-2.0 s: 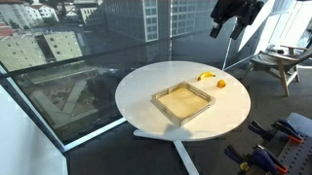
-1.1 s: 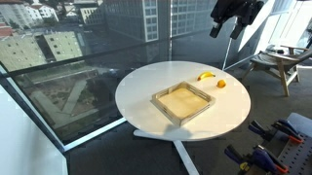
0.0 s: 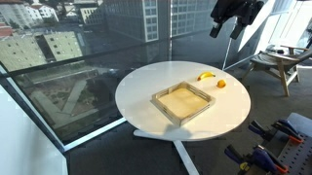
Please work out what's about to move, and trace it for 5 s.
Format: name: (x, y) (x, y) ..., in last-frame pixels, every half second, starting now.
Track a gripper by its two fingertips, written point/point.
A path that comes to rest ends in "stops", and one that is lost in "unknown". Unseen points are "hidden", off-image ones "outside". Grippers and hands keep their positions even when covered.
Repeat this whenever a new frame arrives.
gripper: (233, 39)/(214, 38) (233, 39)/(214, 38) (233, 39)/(214, 38) (234, 40)/(215, 40) (233, 41)/(214, 41) (230, 39)/(212, 39) (230, 37)/(214, 37) (229, 37)/(214, 38) (226, 37)/(212, 37) (224, 36)/(210, 36) (221, 38)/(208, 38)

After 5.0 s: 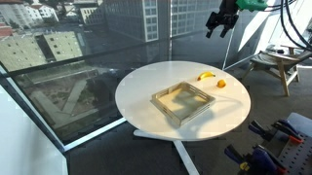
gripper: (221, 38)/(208, 38) (216, 43)/(204, 43) (217, 51)/(205, 52) (221, 57)/(208, 57) (223, 60)/(211, 60) (223, 59)/(211, 60) (223, 60)/(211, 61) (223, 58)/(210, 59) (221, 58)/(209, 59) (221, 60)/(209, 61) (222, 61)/(210, 62)

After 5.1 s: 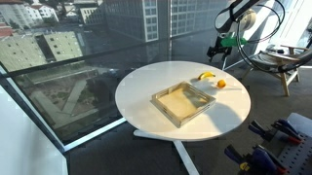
gripper: (222, 61)/(211, 62) (225, 62)/(213, 63) (228, 64)/(216, 65) (228, 65)/(216, 66) (228, 67)/(216, 68) (230, 68)/(218, 69) (230, 69)/(218, 70) (230, 73)/(218, 74) stops

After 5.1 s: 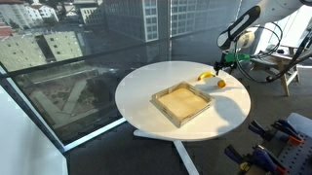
gripper: (229, 74)/(217, 75) (229, 74)/(217, 75) (229, 75)/(218, 76) (230, 76)/(218, 77) (230, 78)/(218, 79) (230, 79)/(218, 80) (229, 79)/(217, 80) stops

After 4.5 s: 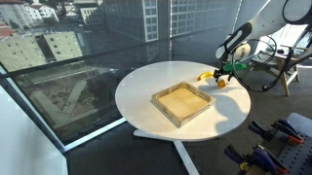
small orange fruit: (221, 84) (221, 84) (221, 84) (222, 83) (222, 83) (223, 82) (221, 79) (220, 75) (220, 71) (218, 70) (215, 70)
gripper: (228, 81)/(217, 82) (228, 81)/(217, 82) (228, 81)/(217, 82) (228, 81)/(217, 82) (227, 82)/(219, 83) (226, 81)/(218, 82) (226, 78)/(218, 79) (224, 74)/(216, 75) (224, 70)/(215, 71) (221, 68)/(213, 68) (218, 68)/(210, 68)

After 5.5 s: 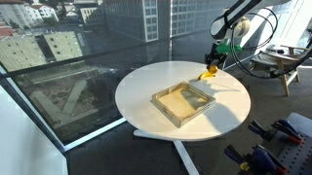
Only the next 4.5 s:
small orange fruit: (213, 70) (213, 70) (214, 70) (211, 71) (204, 71) (199, 71) (194, 72) (191, 75) (190, 77) (188, 80)
gripper: (216, 68)/(208, 69) (217, 69)/(208, 69) (217, 69)/(209, 69) (215, 70)/(206, 70) (208, 70)/(200, 70) (202, 70)/(194, 71) (197, 70)/(190, 71) (194, 73)/(187, 74) (192, 75)/(185, 77) (191, 77)/(184, 79)

